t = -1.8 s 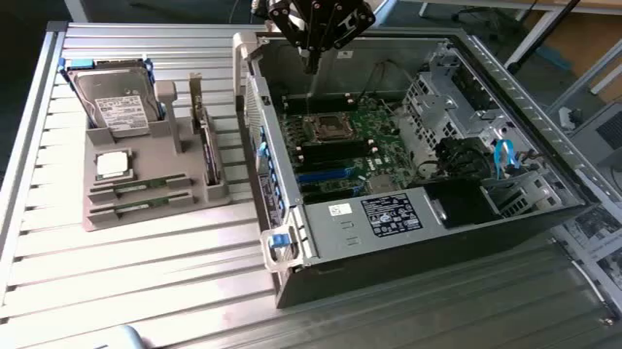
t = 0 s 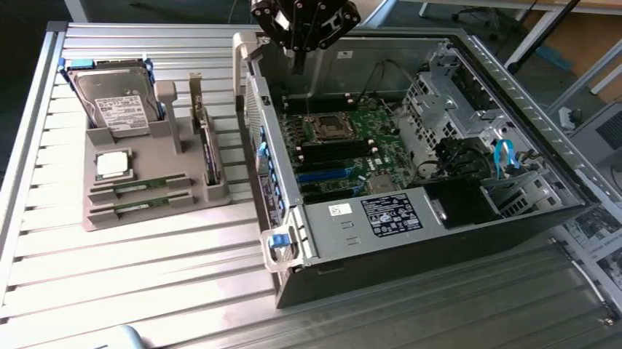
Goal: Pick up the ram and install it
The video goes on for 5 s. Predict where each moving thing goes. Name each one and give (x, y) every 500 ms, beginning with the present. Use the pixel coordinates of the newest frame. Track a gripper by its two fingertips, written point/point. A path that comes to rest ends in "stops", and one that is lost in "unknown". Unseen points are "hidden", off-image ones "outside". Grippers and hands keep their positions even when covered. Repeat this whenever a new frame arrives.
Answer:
black robot gripper: (294, 74)/(299, 74) (290, 74)/(295, 74) (287, 74)/(292, 74) (283, 74)/(288, 74) (278, 74)/(283, 74) (273, 74)/(278, 74) (267, 74)/(272, 74) (262, 75)/(267, 75) (257, 75)/(262, 75) (252, 75)/(257, 75) (245, 76)/(250, 76)

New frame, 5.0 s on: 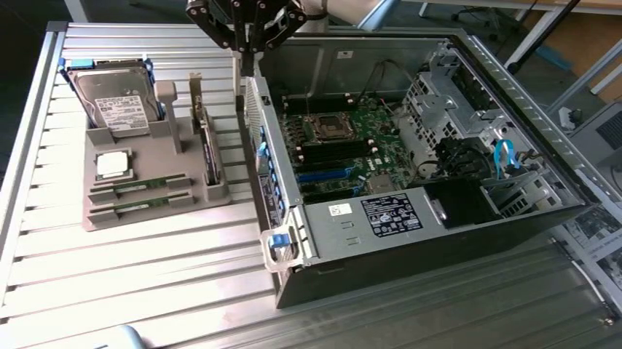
black robot gripper: (245, 76)/(250, 76) (240, 76)/(245, 76) (235, 76)/(240, 76) (230, 76)/(235, 76) (224, 77)/(229, 77) (219, 77)/(224, 77) (212, 77)/(218, 77) (206, 78)/(211, 78) (198, 78)/(204, 78) (193, 78)/(199, 78) (188, 79)/(193, 79)

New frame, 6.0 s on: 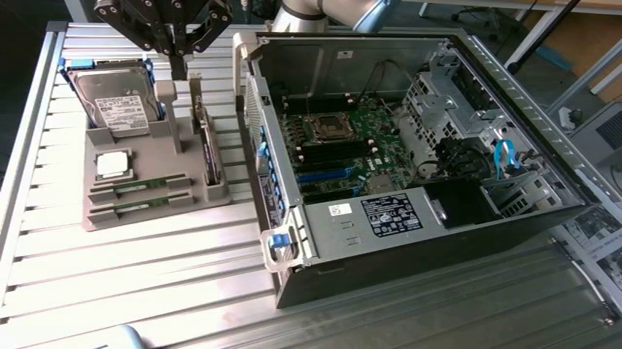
black robot gripper: (177, 80)/(183, 80) (171, 80)/(177, 80) (166, 80)/(172, 80) (160, 80)/(166, 80) (155, 80)/(161, 80) (149, 80)/(155, 80) (143, 81)/(149, 81) (137, 81)/(143, 81) (132, 82)/(138, 82) (127, 82)/(133, 82) (122, 82)/(128, 82)

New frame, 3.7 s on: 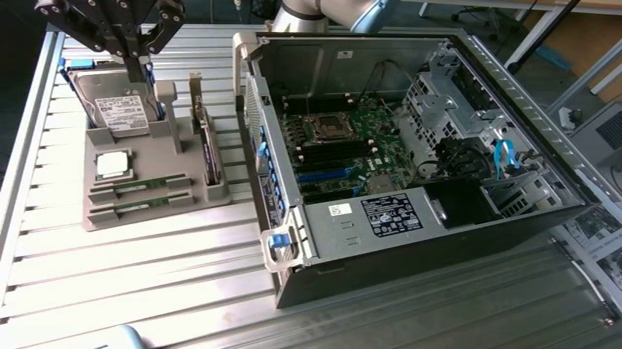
black robot gripper: (135, 81)/(141, 81) (130, 82)/(136, 82) (125, 82)/(131, 82) (121, 82)/(126, 82) (115, 82)/(121, 82) (110, 82)/(116, 82) (98, 83)/(104, 83) (91, 84)/(97, 84) (84, 84)/(90, 84) stops

